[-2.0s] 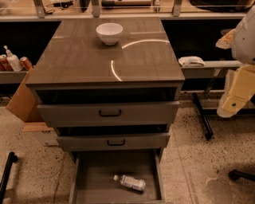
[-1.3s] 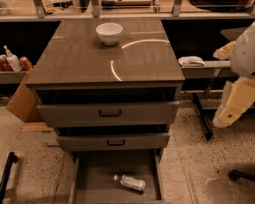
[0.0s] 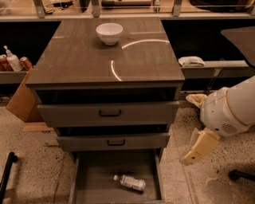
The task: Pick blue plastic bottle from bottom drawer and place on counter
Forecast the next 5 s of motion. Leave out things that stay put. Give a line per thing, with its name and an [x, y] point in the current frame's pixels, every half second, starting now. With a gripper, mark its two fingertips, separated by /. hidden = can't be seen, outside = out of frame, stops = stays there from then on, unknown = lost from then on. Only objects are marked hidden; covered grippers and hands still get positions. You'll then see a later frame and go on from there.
robot gripper: [186, 98]/[182, 162] [180, 115]/[172, 175] [174, 136]/[160, 189] [172, 137]/[159, 189] [167, 142]/[155, 190] [162, 146]/[151, 190] [161, 149]/[150, 192] [156, 151]/[147, 192] [151, 158]/[144, 197] [147, 163]/[141, 200] [145, 162]/[140, 198]

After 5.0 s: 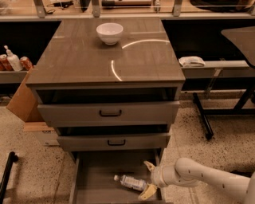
robot gripper: [145, 162]/[140, 198] [142, 161]/[137, 196] [139, 160]/[134, 193] [137, 160]/[132, 191] [136, 161]/[131, 191] [135, 162]/[129, 192] [135, 164]/[128, 193] [132, 168]/[127, 193] [128, 175]/[126, 187] [128, 173]/[127, 186] [129, 172]/[128, 185]

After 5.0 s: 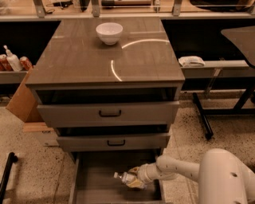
clear plastic bottle with blue label: [131, 180] [133, 175] [134, 171] [135, 171] [137, 170] [142, 167] [147, 163] [147, 161] [149, 155] [150, 144] [150, 141]
robot gripper: [129, 172]/[128, 185] [130, 166]/[129, 181] [131, 162]/[131, 177] [131, 162]/[132, 178] [132, 161]/[134, 177] [137, 158]/[139, 175] [141, 154]/[144, 172] [142, 152]/[145, 170] [143, 146]/[146, 165] [144, 135]/[148, 155] [144, 131]/[149, 151]

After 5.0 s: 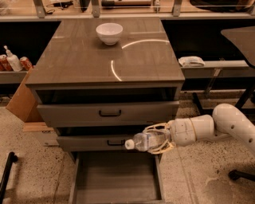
clear plastic bottle with blue label: [150, 141] [153, 126] [154, 108] [154, 105] [156, 92] [158, 75] [158, 56] [154, 50] [151, 49] [149, 48] [146, 48]
robot gripper: [144, 131]/[149, 151] [146, 117]/[152, 138] [147, 98]/[154, 120] [147, 95]/[154, 118] [148, 81]/[156, 104] [150, 64]/[159, 87] [149, 45]/[159, 69] [147, 38]/[153, 62] [144, 36]/[150, 60] [143, 35]/[147, 59] [140, 35]/[143, 57]

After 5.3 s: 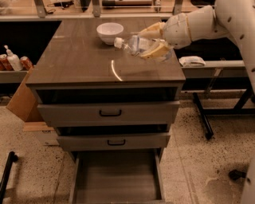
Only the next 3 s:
clear plastic bottle with blue label: [145, 49] [144, 50] [142, 51] [141, 53] [139, 55] [139, 54] [139, 56]
robot gripper: [138, 35]/[141, 56] [138, 37]/[139, 57] [137, 38]/[138, 57] [135, 41]/[136, 59] [133, 43]/[135, 61] [135, 37]/[138, 66] [141, 25]/[146, 65]

